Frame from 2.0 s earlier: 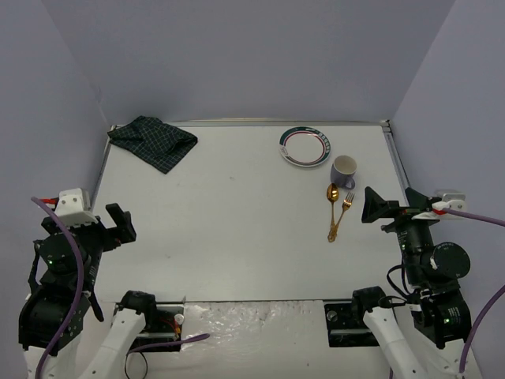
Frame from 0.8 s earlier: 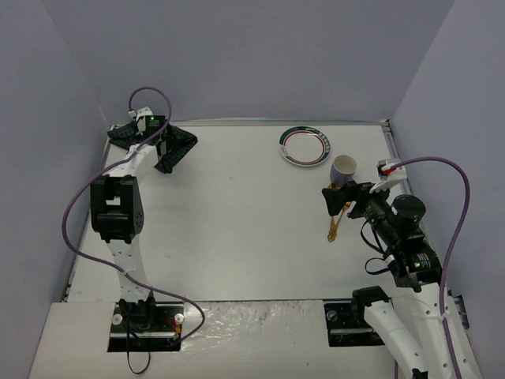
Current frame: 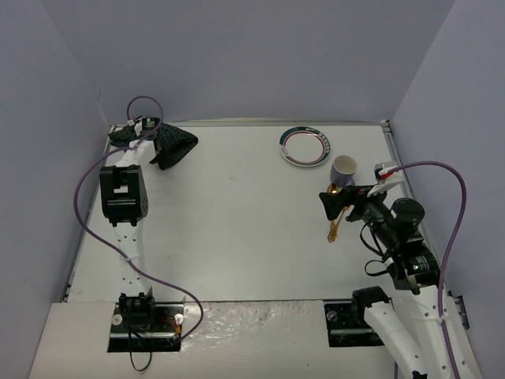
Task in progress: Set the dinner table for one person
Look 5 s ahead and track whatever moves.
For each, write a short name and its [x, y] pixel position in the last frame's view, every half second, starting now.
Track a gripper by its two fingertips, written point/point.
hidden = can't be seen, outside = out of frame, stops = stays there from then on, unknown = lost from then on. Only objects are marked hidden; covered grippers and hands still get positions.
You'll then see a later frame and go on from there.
dark plaid cloth placemat: [157, 142] [191, 173] [232, 211] [237, 222] [232, 222] [228, 219] [226, 224] [226, 225] [219, 225] [197, 226] [181, 234]
left gripper: [154, 149]/[149, 148] [170, 180]/[166, 179] [189, 217]/[185, 219] [185, 238]/[181, 240] [181, 241]/[177, 243] [178, 235]/[174, 237] [177, 228]/[173, 231] [189, 211]/[184, 213] [184, 213]/[179, 215] [159, 215]/[154, 217] [144, 221]/[139, 223]
right gripper: [320, 193]/[348, 186] [305, 200]/[327, 189] [285, 208]/[302, 192] [273, 226]/[276, 202] [278, 229]/[278, 210] [282, 230]/[281, 222] [278, 233]/[277, 227] [270, 211]/[270, 206] [263, 217]/[262, 212] [248, 220]/[248, 215] [232, 224]/[231, 219]

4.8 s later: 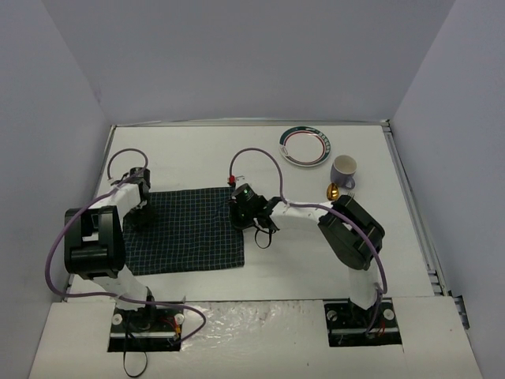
dark plaid cloth placemat: [185, 231] [173, 238] [170, 239] stops
left gripper: [147, 220]/[142, 222] [138, 224]/[133, 225] [138, 217]/[129, 223] [140, 212]/[126, 221] [139, 212]/[125, 221] [136, 211]/[125, 220] [136, 211]/[125, 220] [137, 211]/[125, 220] [137, 205]/[118, 218] [127, 176]/[88, 199] [149, 184]/[96, 196]
right gripper: [235, 221]/[234, 216] [225, 230]/[224, 226] [222, 230]/[219, 218] [223, 218]/[218, 205] [224, 206]/[222, 198] [223, 210]/[221, 203] [220, 227]/[217, 213] [221, 237]/[218, 217] [230, 238]/[229, 213] [257, 208]/[265, 180] [283, 192]/[301, 166]

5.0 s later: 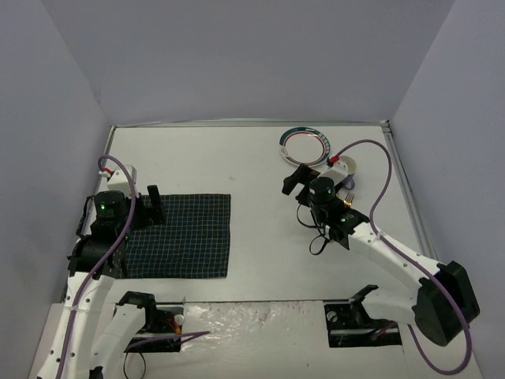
white plate with green and red rim: [305, 147] [305, 147] [305, 147] [305, 147] [305, 144] [293, 142] [266, 148] [221, 175] [180, 217] [167, 234] [165, 235]
left gripper: [152, 186]/[98, 197] [152, 188]/[98, 197] [151, 187]/[96, 197] [151, 187]/[95, 197] [150, 187]/[95, 197] [150, 187]/[95, 197] [149, 188]/[93, 198] [147, 188]/[90, 198] stops
right gripper: [285, 192]/[303, 166] [280, 166]/[302, 147] [285, 161]/[304, 144] [292, 163]/[308, 146] [308, 163]/[313, 156] [305, 162]/[309, 157] [281, 167]/[282, 162] [246, 186]/[246, 181] [208, 217]/[209, 213] [196, 231]/[196, 226] [193, 233]/[194, 228]

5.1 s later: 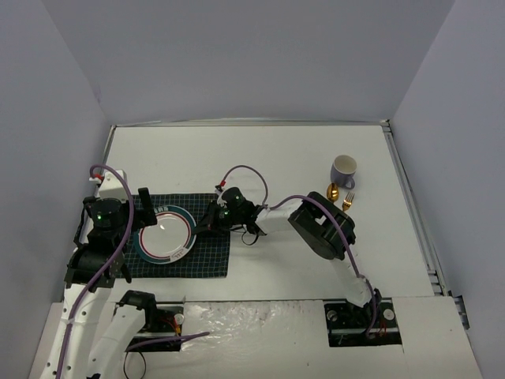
lavender mug: [343, 171] [343, 171] [343, 171] hidden hidden [343, 171] [343, 170] [343, 169] [338, 167] [296, 157] [226, 183]
right gripper: [193, 233]/[193, 228] [193, 235]/[195, 229] [201, 228]/[215, 203] [266, 200]/[303, 178] [323, 181]/[370, 164] [339, 179]/[360, 178] [344, 180]/[355, 180] [347, 179]/[353, 180] [342, 178]/[348, 178] [302, 171]/[306, 168] [234, 195]/[238, 191]

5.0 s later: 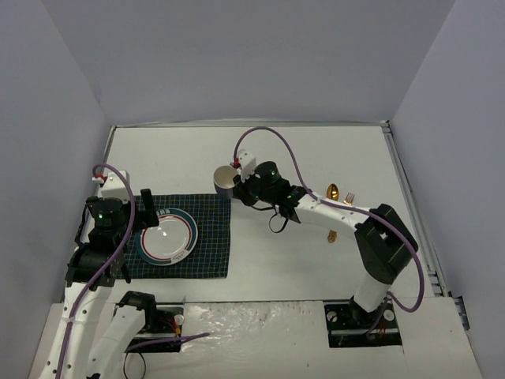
lavender mug: [227, 182] [206, 196] [210, 195] stops
gold spoon: [332, 210] [332, 210] [332, 210] [332, 210] [332, 210] [332, 210] [332, 210] [333, 210] [328, 209] [295, 215] [252, 235]
right gripper: [236, 194]/[240, 190] [216, 205]/[220, 202] [217, 204]/[223, 200] [215, 205]/[225, 199] [214, 201]/[234, 189] [295, 195]/[337, 175] [318, 205]/[342, 202] [323, 206]/[337, 208] [325, 208]/[331, 208] [294, 216]/[298, 216] [251, 238]/[255, 238]

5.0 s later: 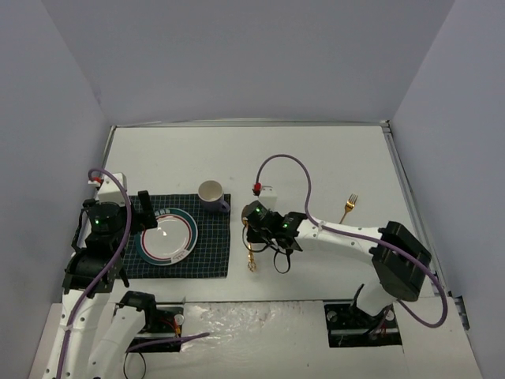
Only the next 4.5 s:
gold spoon: [249, 236] [223, 243] [214, 243] stops
right gripper: [248, 239]/[252, 239] [221, 244]/[226, 244] [211, 243]/[216, 243] [211, 241]/[216, 241] [210, 241]/[216, 241] [209, 241]/[217, 241] [209, 241]/[218, 241] [211, 239]/[223, 240] [247, 225]/[258, 229] [306, 207]/[318, 212]

